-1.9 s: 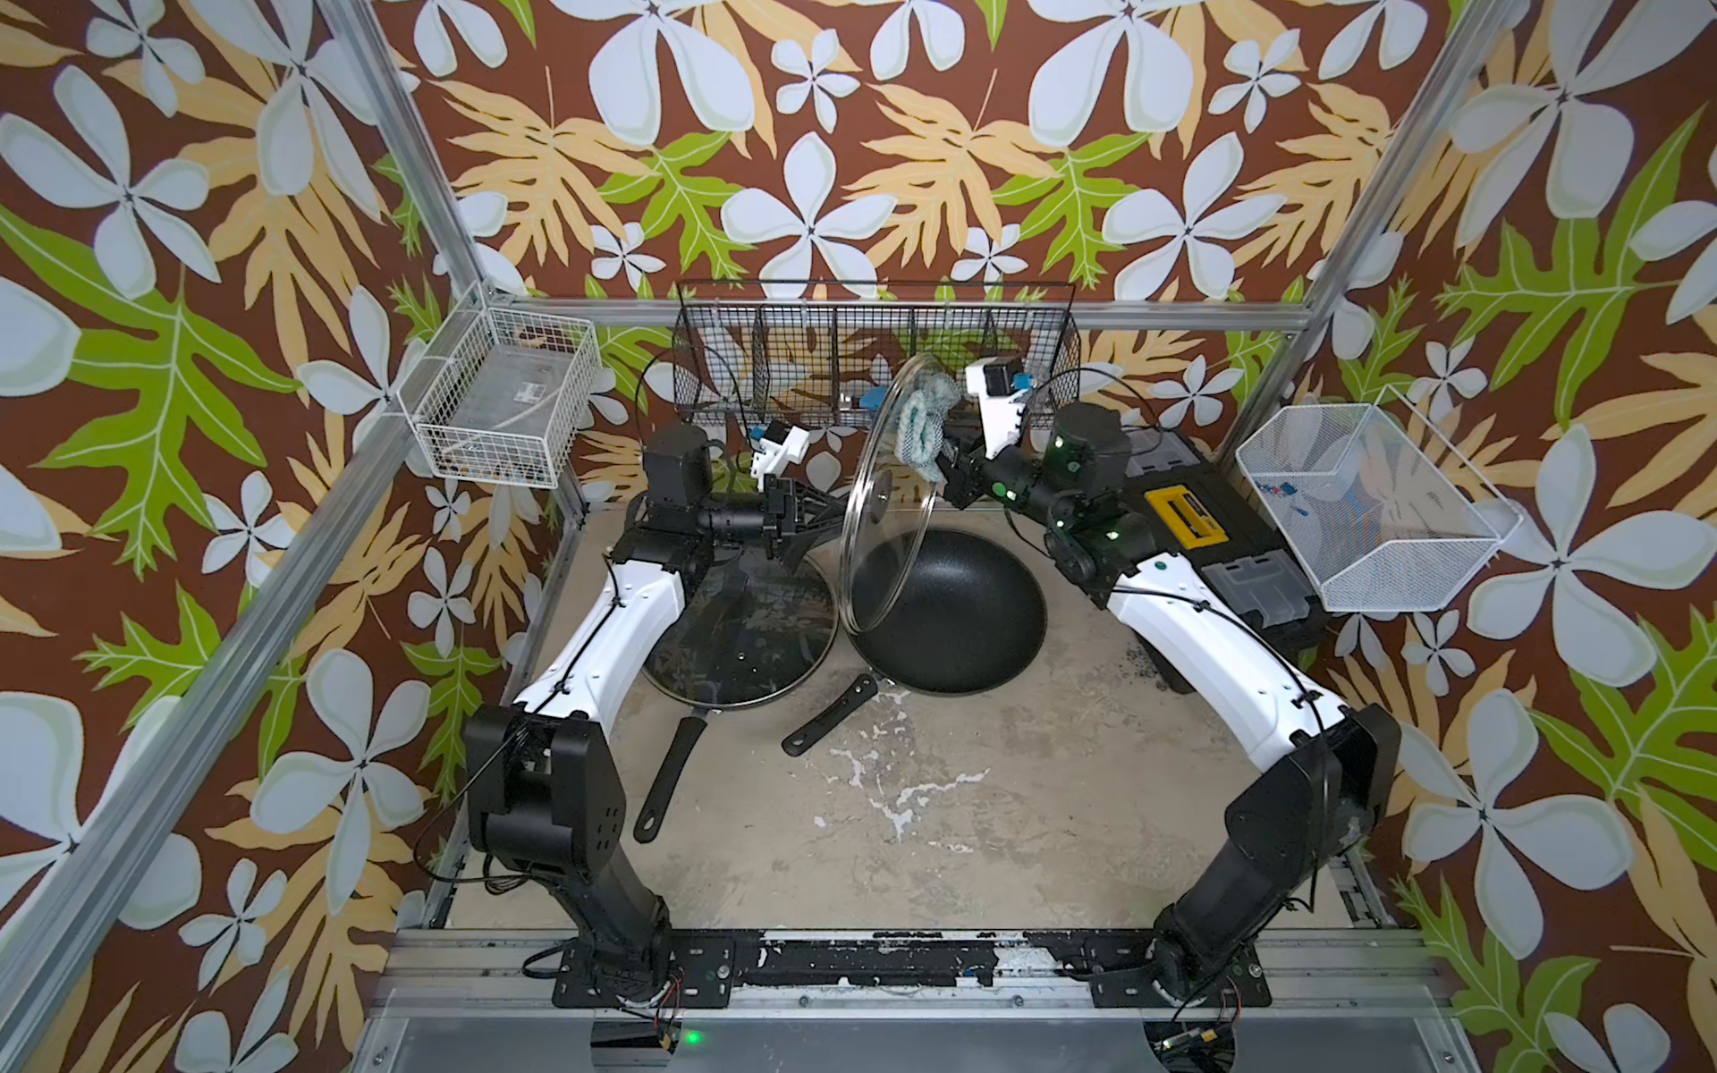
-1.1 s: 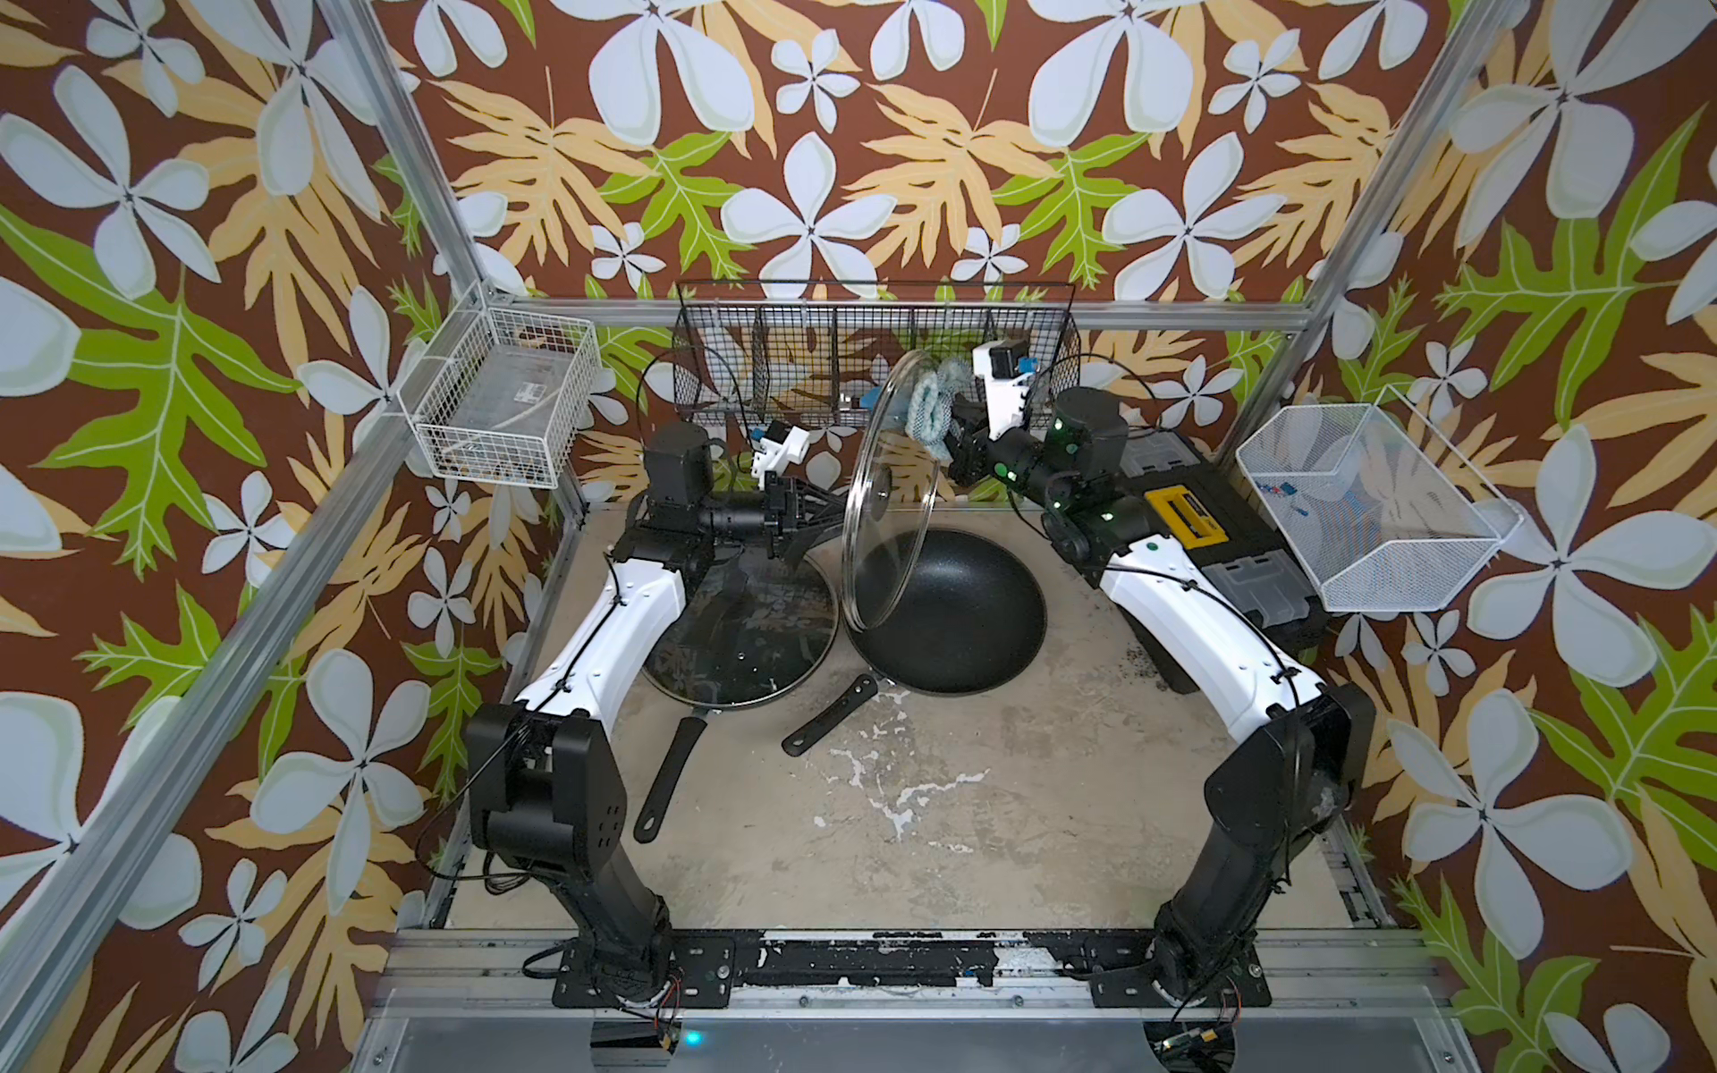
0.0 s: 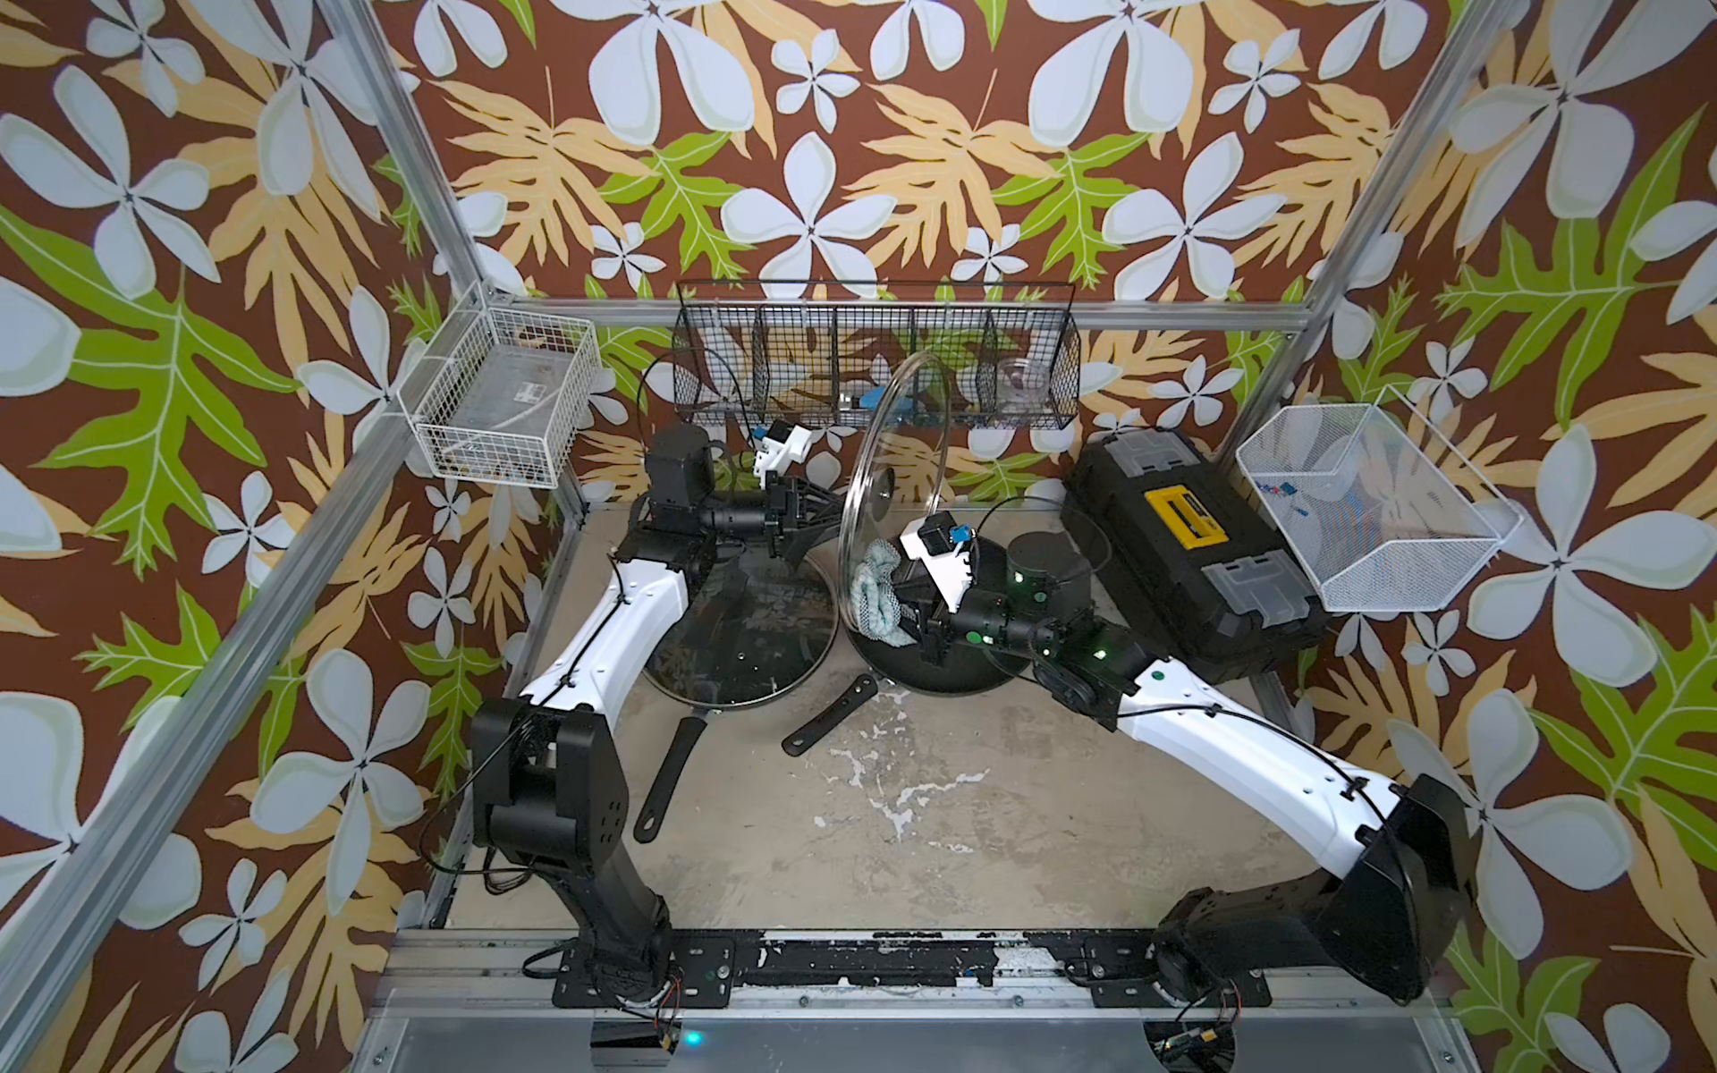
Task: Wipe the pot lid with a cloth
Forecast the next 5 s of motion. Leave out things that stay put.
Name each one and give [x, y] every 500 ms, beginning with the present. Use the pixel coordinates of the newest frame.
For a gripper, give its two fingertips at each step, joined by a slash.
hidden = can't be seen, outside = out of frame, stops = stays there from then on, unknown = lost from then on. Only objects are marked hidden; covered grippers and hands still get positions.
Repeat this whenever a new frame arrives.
glass pot lid: [893, 494] [893, 494] [893, 494] [891, 494] [890, 483] [882, 479] [879, 489] [885, 482] [875, 494] [848, 563] [829, 582]
pale green cloth: [877, 593] [874, 579] [871, 566] [880, 606] [905, 512] [888, 480] [881, 534] [931, 510] [990, 484] [979, 488] [896, 539]
robot's left gripper: [858, 518]/[859, 508] [856, 516]/[857, 506] [855, 520]/[857, 510] [855, 520]/[857, 510] [853, 508]/[855, 498] [853, 509]/[855, 501] [855, 515]/[855, 506] [850, 502]/[852, 494] [818, 507]/[830, 507] [798, 553]/[813, 567] [785, 565]/[798, 583]
robot's right gripper: [870, 600]/[872, 597] [921, 537]/[924, 535] [906, 444]/[909, 441] [870, 614]/[872, 611] [893, 508]/[896, 507] [873, 454]/[876, 452] [865, 592]/[867, 589] [932, 512]/[935, 510] [1003, 485]/[1007, 483] [980, 496]/[984, 493] [916, 544]/[919, 541]

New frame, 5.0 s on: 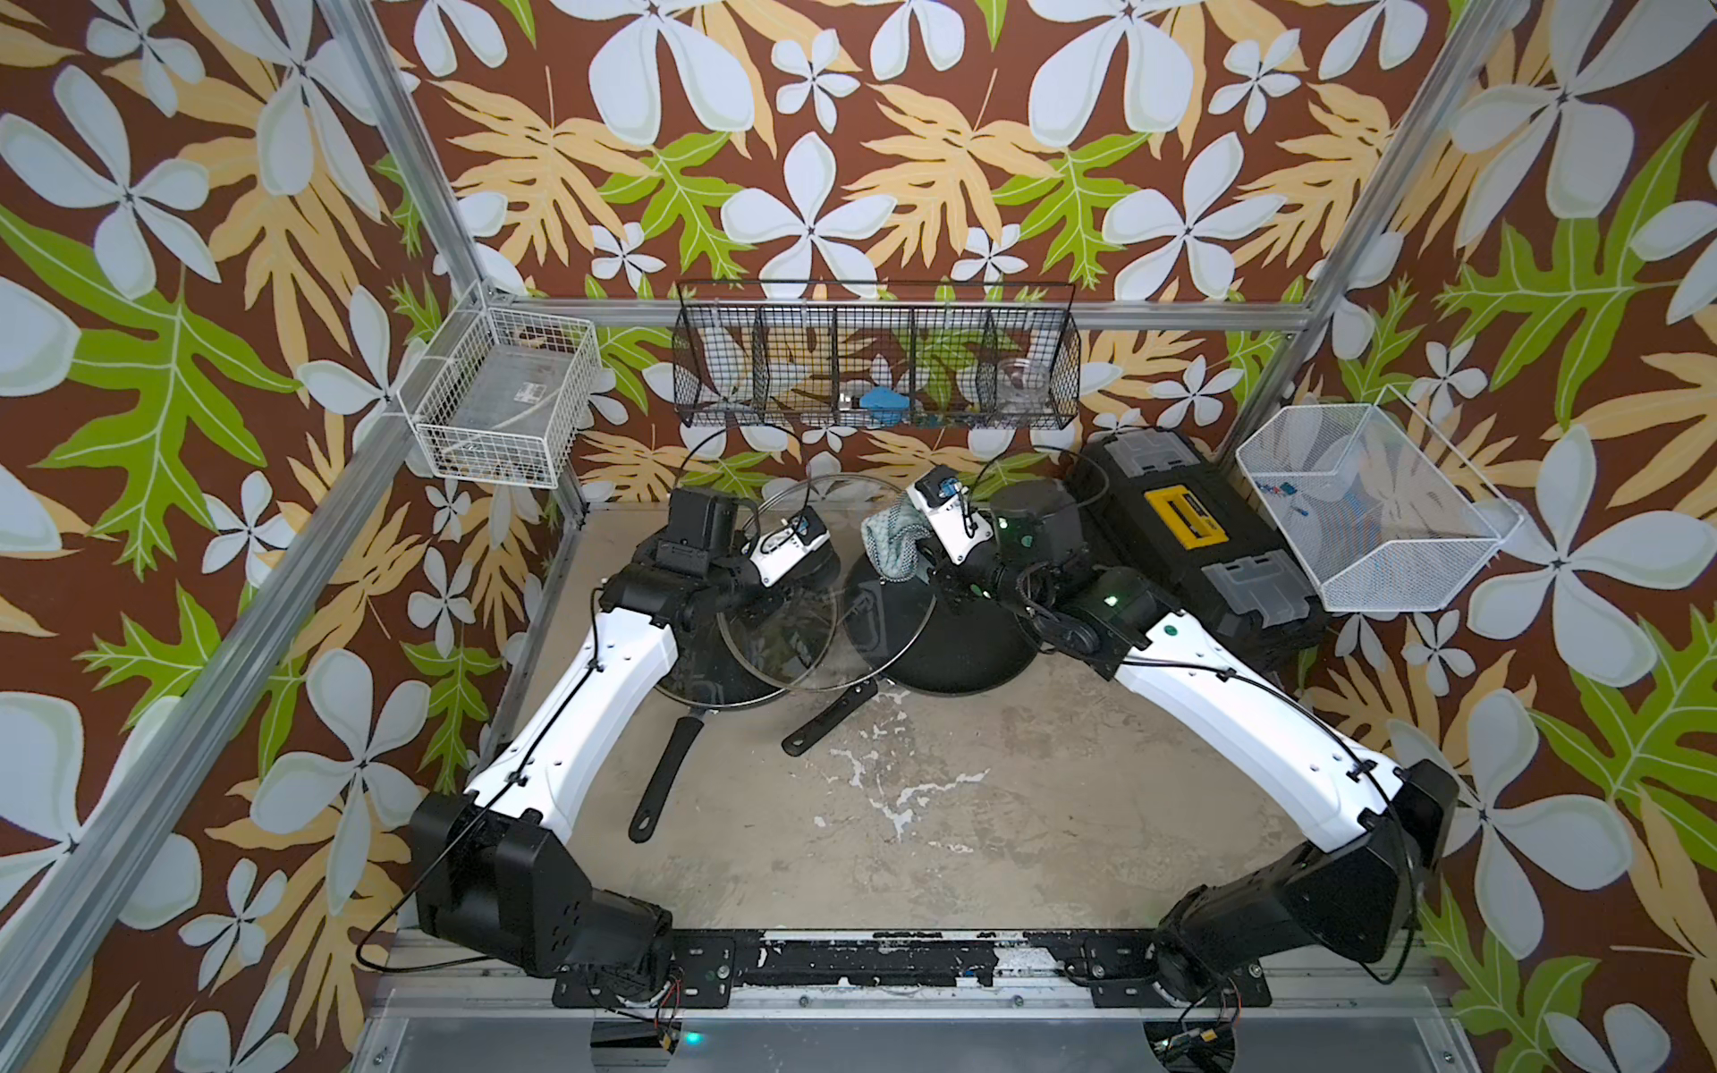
glass pot lid: [829, 582] [829, 571] [830, 565] [835, 562] [842, 555] [848, 548] [849, 549] [856, 552] [869, 563] stops
pale green cloth: [896, 539] [871, 566] [868, 587] [887, 540] [868, 555] [860, 591] [876, 589] [873, 573] [884, 502] [853, 504] [942, 512]
robot's left gripper: [785, 565]/[798, 583] [790, 546]/[802, 567] [792, 543]/[804, 563] [792, 539]/[804, 560] [798, 536]/[810, 557] [805, 533]/[817, 554] [806, 533]/[817, 554] [809, 534]/[820, 556] [834, 536]/[835, 560] [844, 543]/[841, 566] [843, 547]/[840, 569]
robot's right gripper: [916, 544]/[919, 541] [900, 562]/[904, 559] [872, 615]/[876, 611] [923, 520]/[926, 518] [883, 611]/[886, 608] [898, 584]/[901, 581] [852, 643]/[854, 640] [924, 572]/[928, 569] [902, 500]/[905, 497] [852, 510]/[856, 507] [961, 526]/[965, 523]

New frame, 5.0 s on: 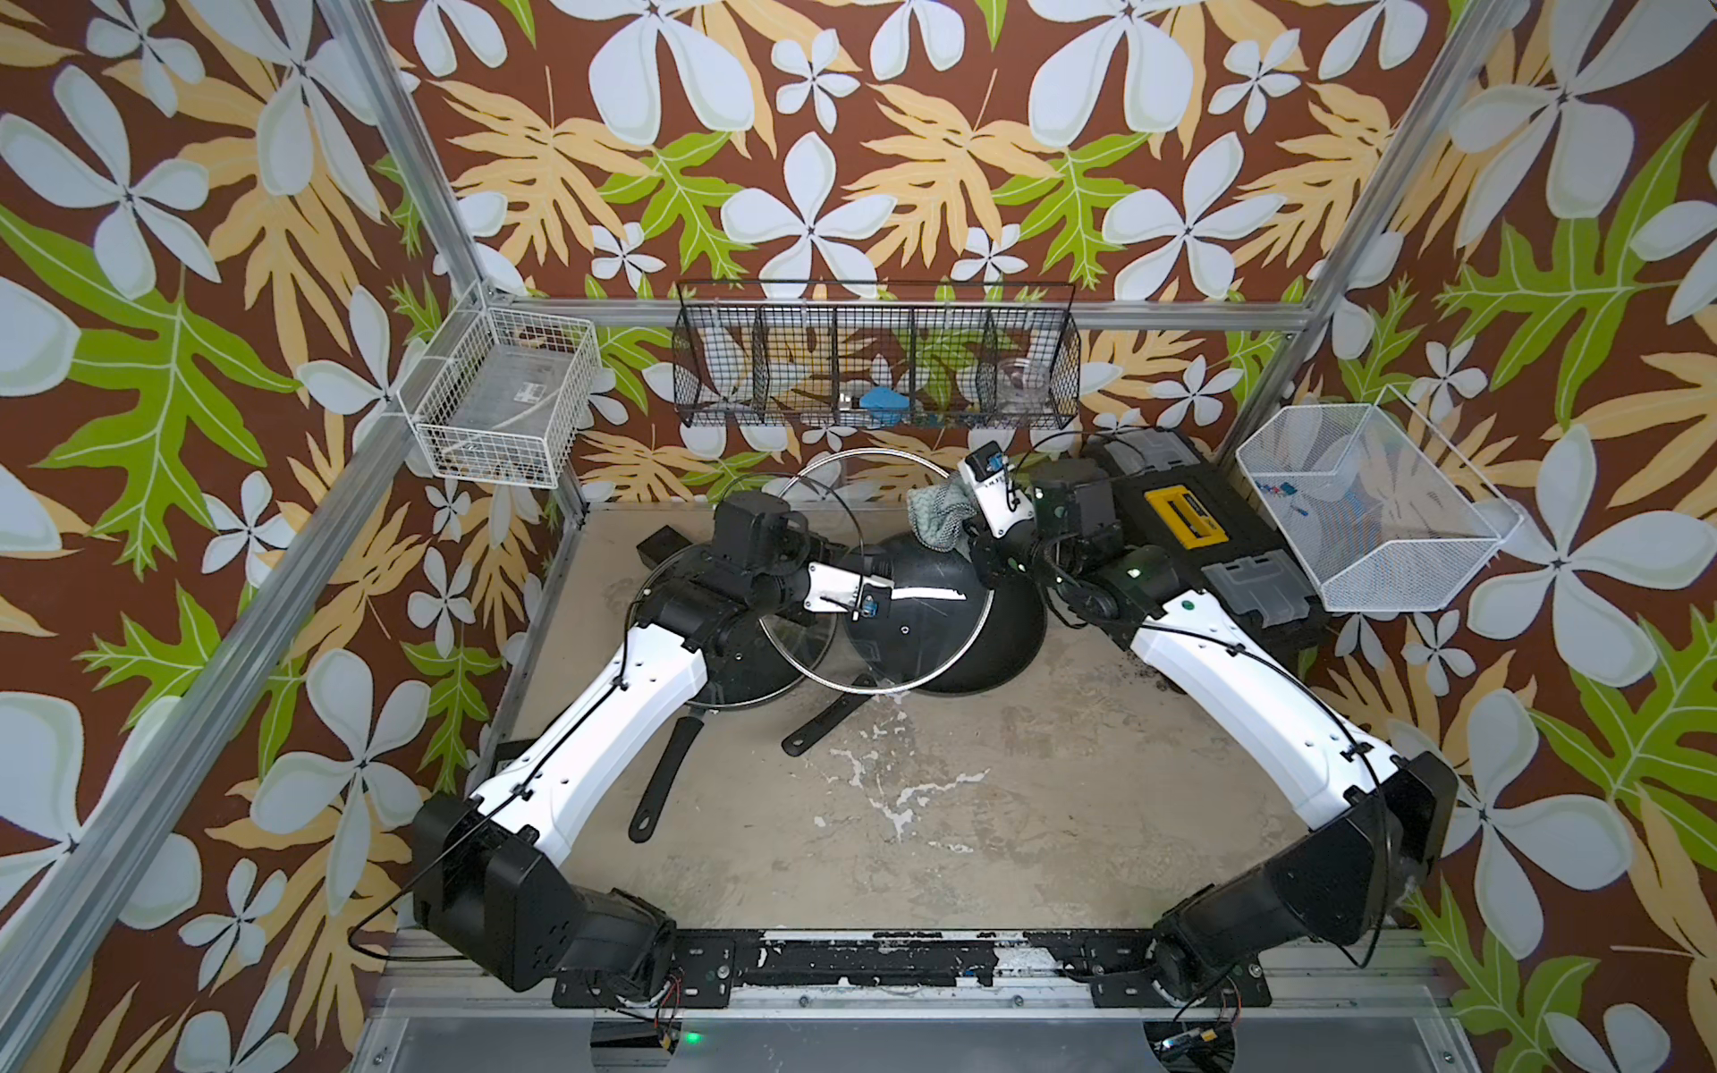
glass pot lid: [875, 571] [876, 570] [877, 569] [866, 548] [865, 531] [874, 535] [887, 542] [891, 542] [869, 528] [872, 531] [893, 545]
pale green cloth: [942, 512] [917, 508] [893, 504] [893, 596] [891, 597] [891, 528] [877, 477] [904, 491] [896, 609] [893, 585] [920, 467]
robot's left gripper: [843, 547]/[840, 569] [847, 547]/[843, 570] [845, 545]/[843, 568] [822, 528]/[829, 550] [823, 512]/[837, 532] [830, 533]/[839, 556] [861, 527]/[862, 550] [852, 524]/[855, 548] [828, 520]/[840, 541] [835, 521]/[846, 543] [852, 530]/[856, 553]
robot's right gripper: [961, 526]/[965, 523] [841, 504]/[845, 500] [912, 511]/[916, 508] [930, 624]/[933, 621] [865, 618]/[868, 615] [942, 537]/[946, 534] [844, 500]/[847, 496] [928, 503]/[932, 500] [919, 620]/[923, 617] [916, 598]/[919, 595] [936, 483]/[940, 481]

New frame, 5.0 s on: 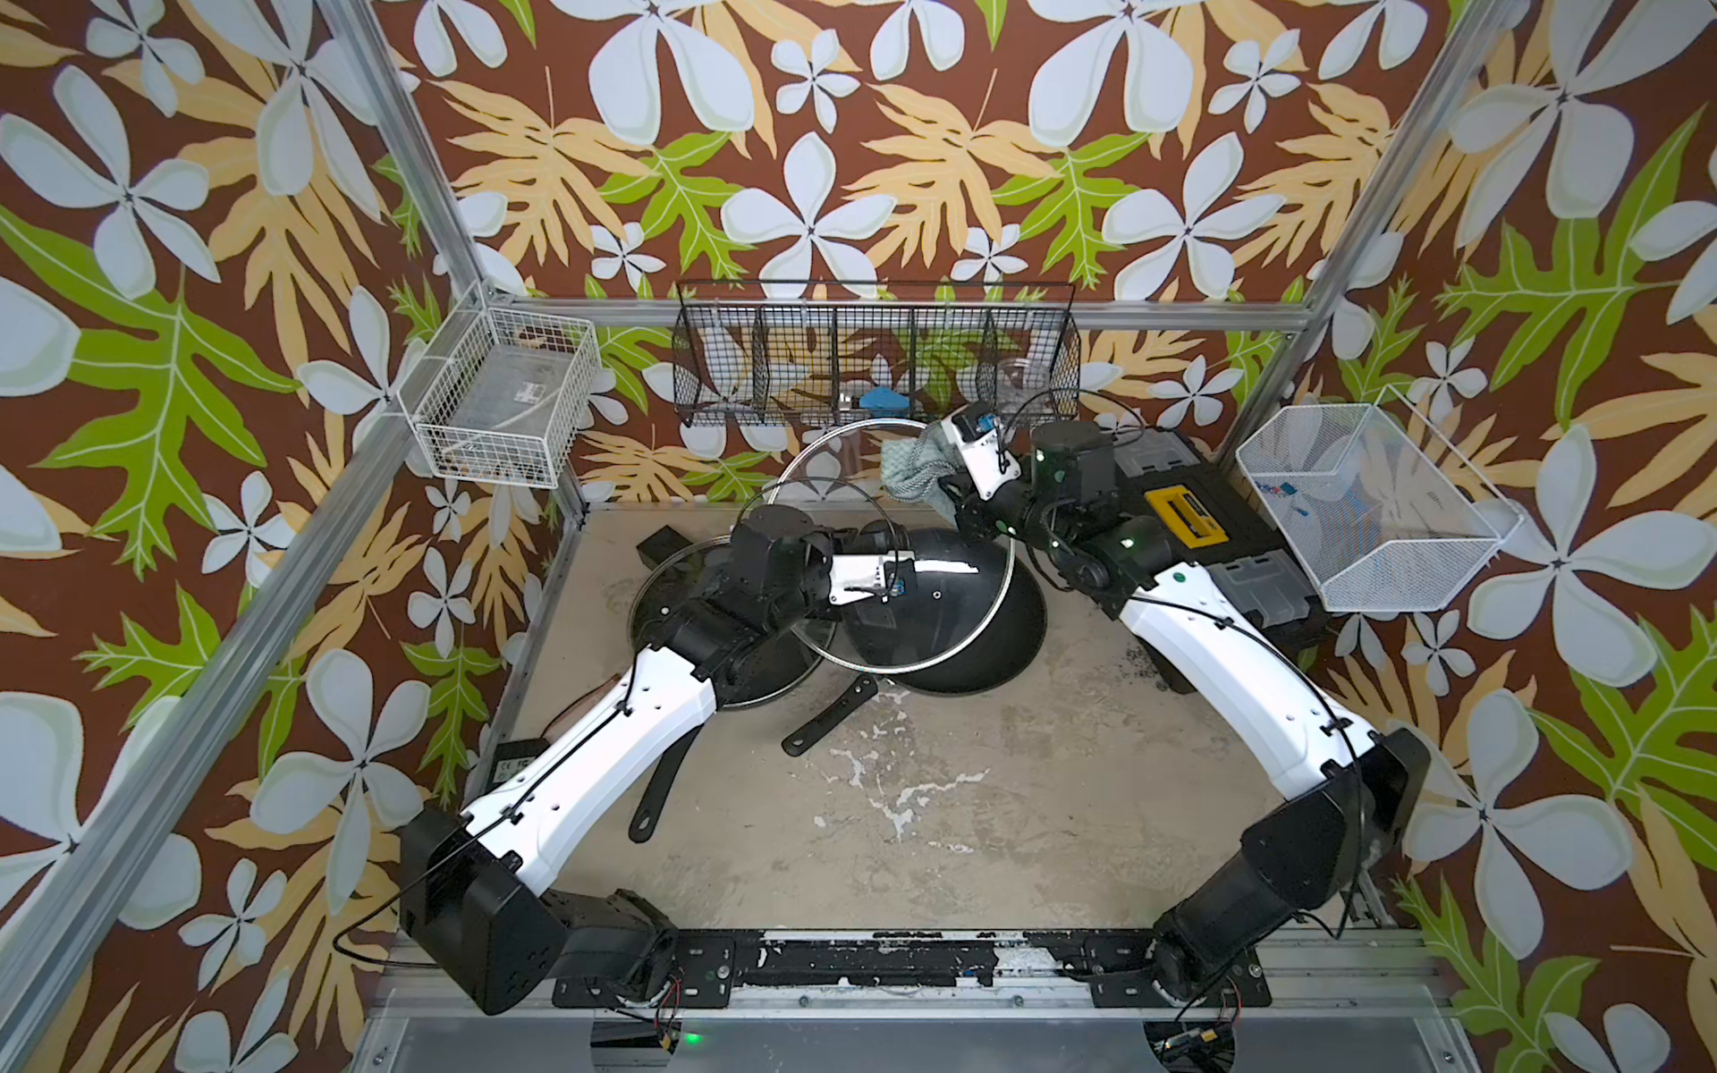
glass pot lid: [893, 545] [896, 547] [880, 550] [885, 550] [896, 571] [905, 582] [935, 587] [948, 583] [950, 605] [954, 611] [956, 619]
pale green cloth: [920, 467] [853, 480] [942, 555] [899, 606] [1049, 612] [1083, 667] [1087, 657] [1103, 642] [1102, 643] [1100, 649] [1094, 668]
robot's left gripper: [852, 530]/[856, 554] [861, 530]/[862, 553] [845, 538]/[852, 561] [846, 538]/[856, 560] [852, 557]/[863, 579] [852, 566]/[864, 587] [884, 552]/[896, 570] [913, 559]/[925, 576] [920, 579]/[929, 597] [925, 580]/[933, 598] [934, 591]/[941, 609]
robot's right gripper: [937, 483]/[940, 481] [880, 491]/[883, 487] [959, 575]/[963, 572] [923, 620]/[926, 618] [1065, 635]/[1069, 634] [1093, 711]/[1097, 712] [1098, 685]/[1102, 687] [1118, 670]/[1123, 670] [1118, 672]/[1123, 672] [1120, 673]/[1125, 673] [1103, 698]/[1107, 699]

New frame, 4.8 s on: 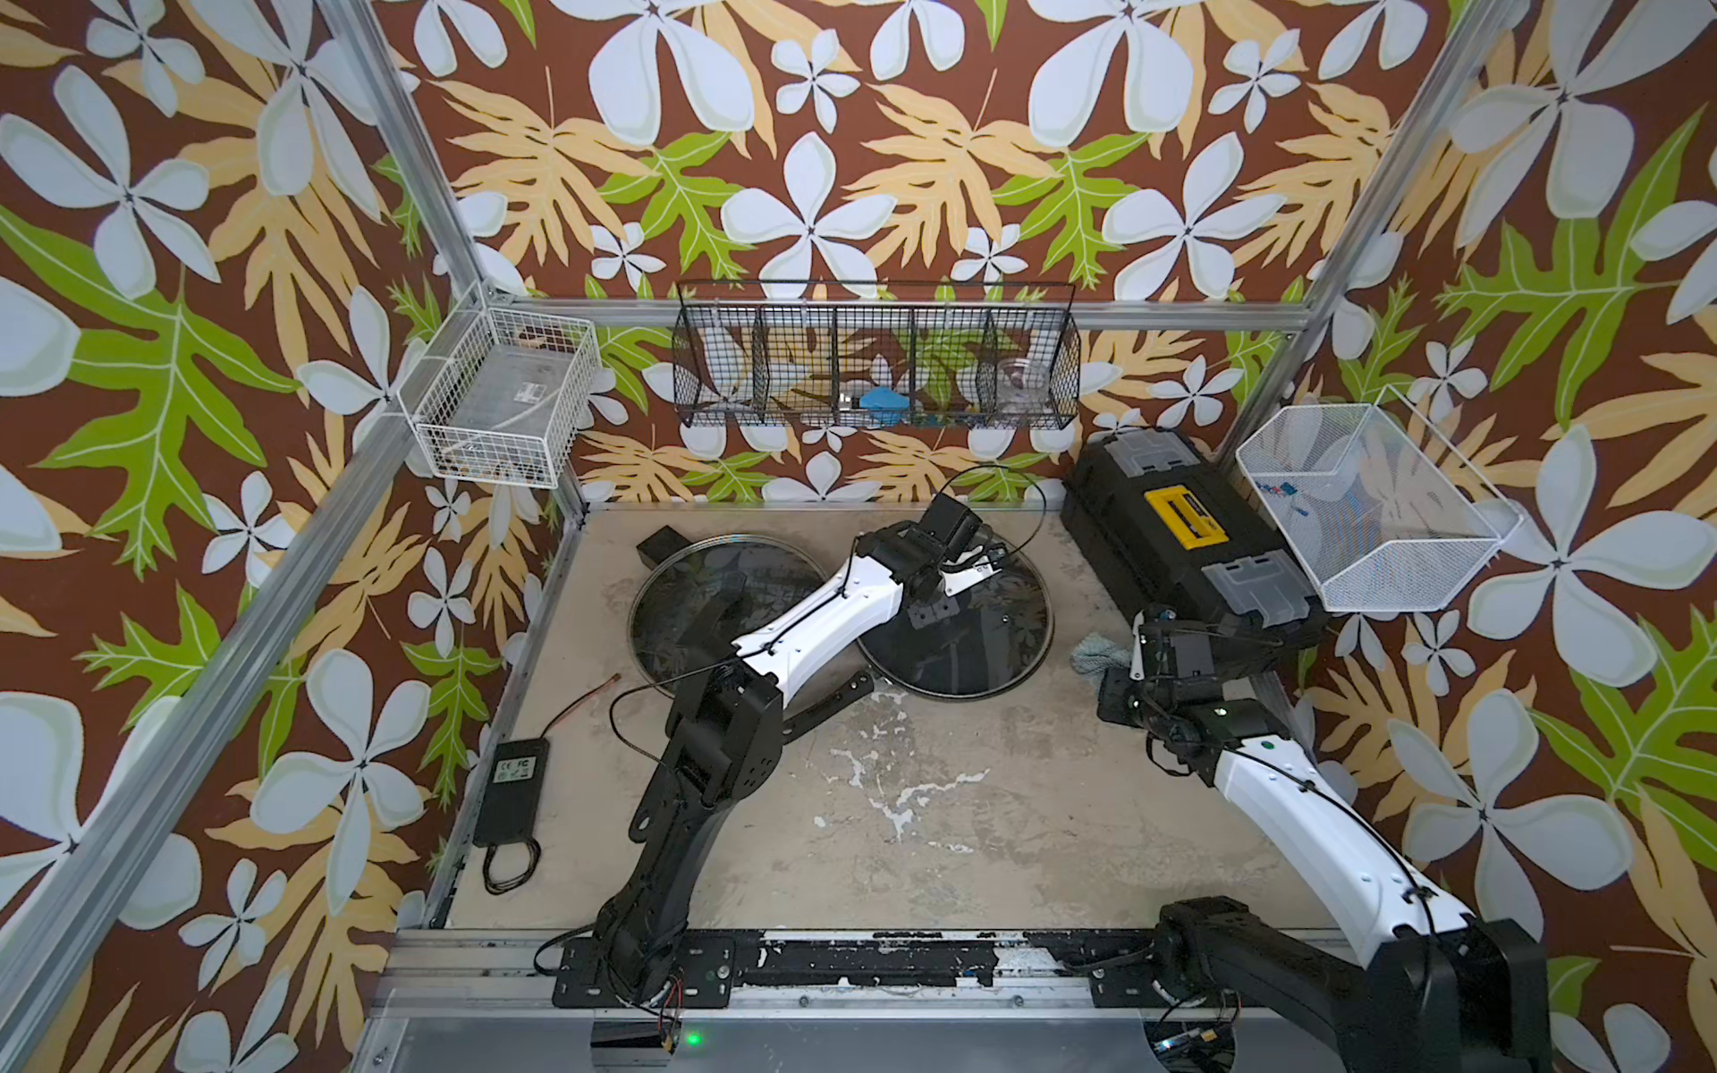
pale green cloth: [1100, 657] [1087, 681] [1085, 690] [1093, 689] [1097, 711] [1090, 727] stops
robot's left gripper: [929, 583]/[937, 601] [934, 595]/[940, 613] [934, 596]/[940, 615] [931, 599]/[937, 618] [928, 590]/[938, 625] [935, 604]/[942, 623] [932, 602]/[941, 631] [930, 559]/[957, 621] [844, 492]/[900, 542] [666, 550]/[741, 562] [626, 660]/[697, 654]
robot's right gripper: [1115, 688]/[1119, 689] [1099, 708]/[1103, 709] [1082, 714]/[1114, 721] [1092, 675]/[1139, 685] [1096, 673]/[1144, 684] [1097, 676]/[1145, 687] [1097, 676]/[1145, 686] [1095, 664]/[1151, 675] [1083, 628]/[1155, 630] [1082, 640]/[1152, 643] [1104, 655]/[1175, 664]

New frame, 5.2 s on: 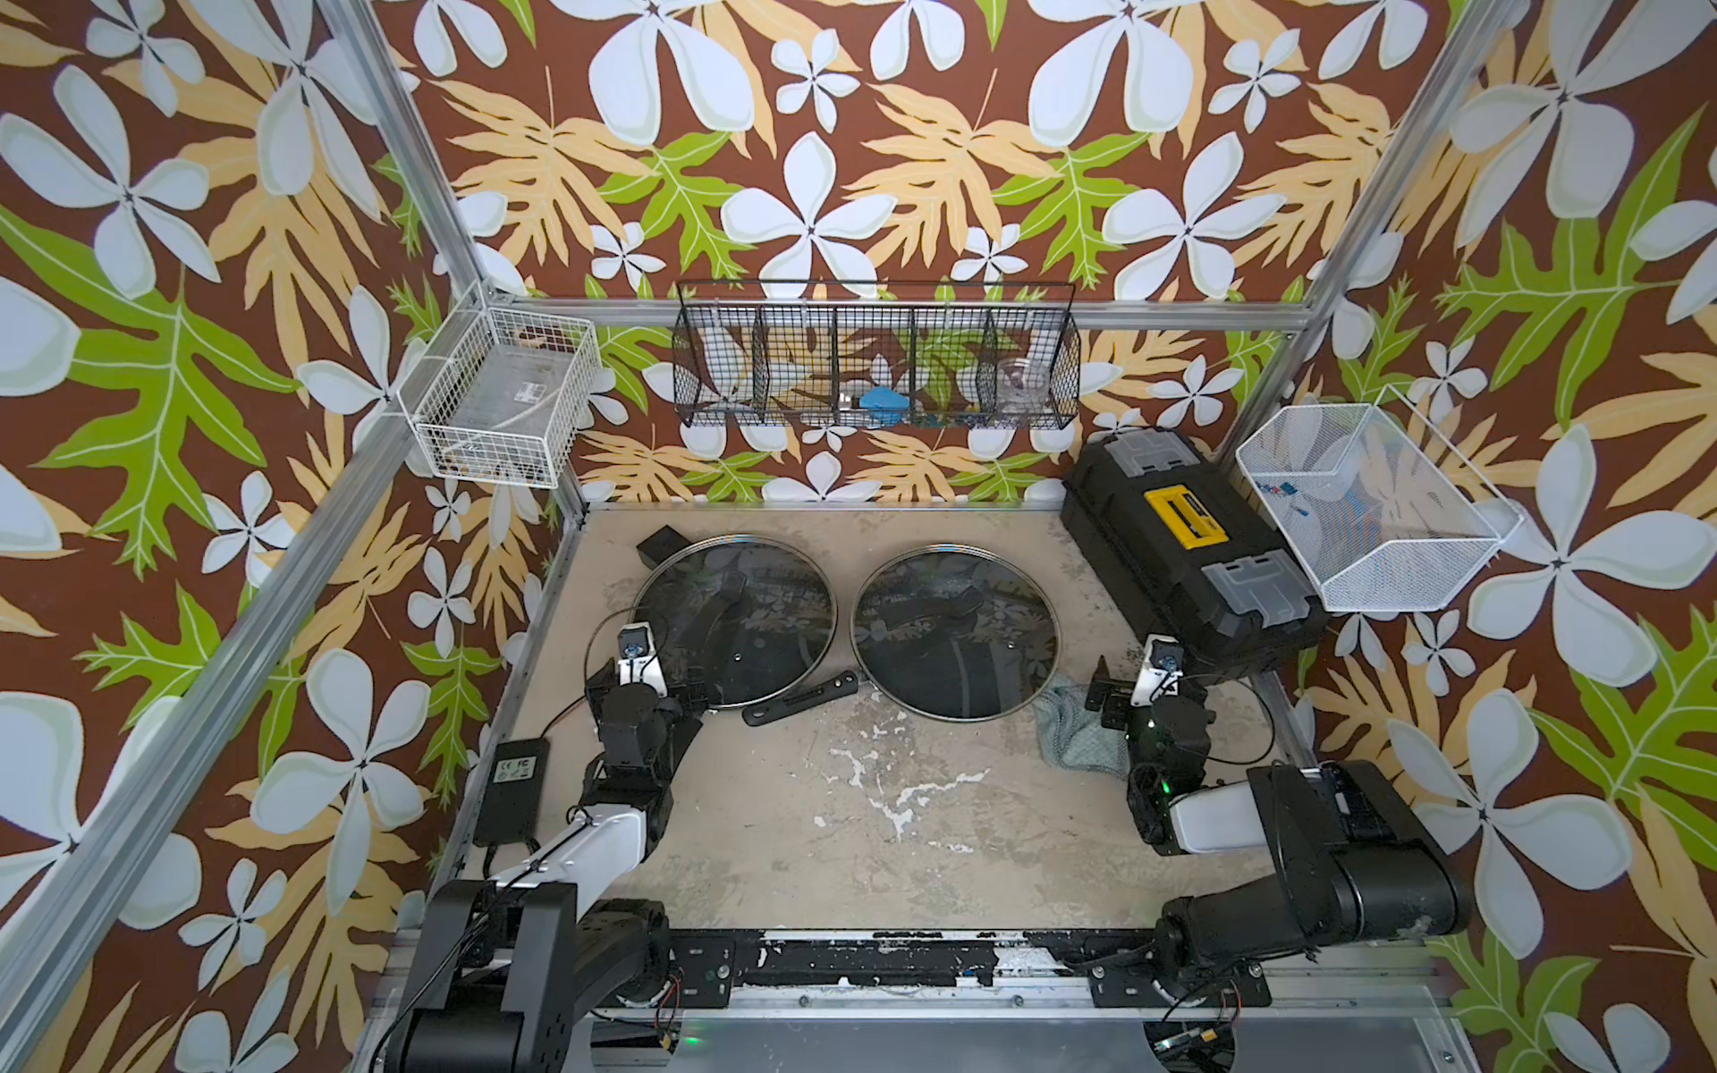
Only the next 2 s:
robot's left gripper: [612, 664]/[683, 653] [629, 651]/[698, 645] [621, 650]/[689, 638] [646, 659]/[713, 652] [646, 657]/[713, 651]

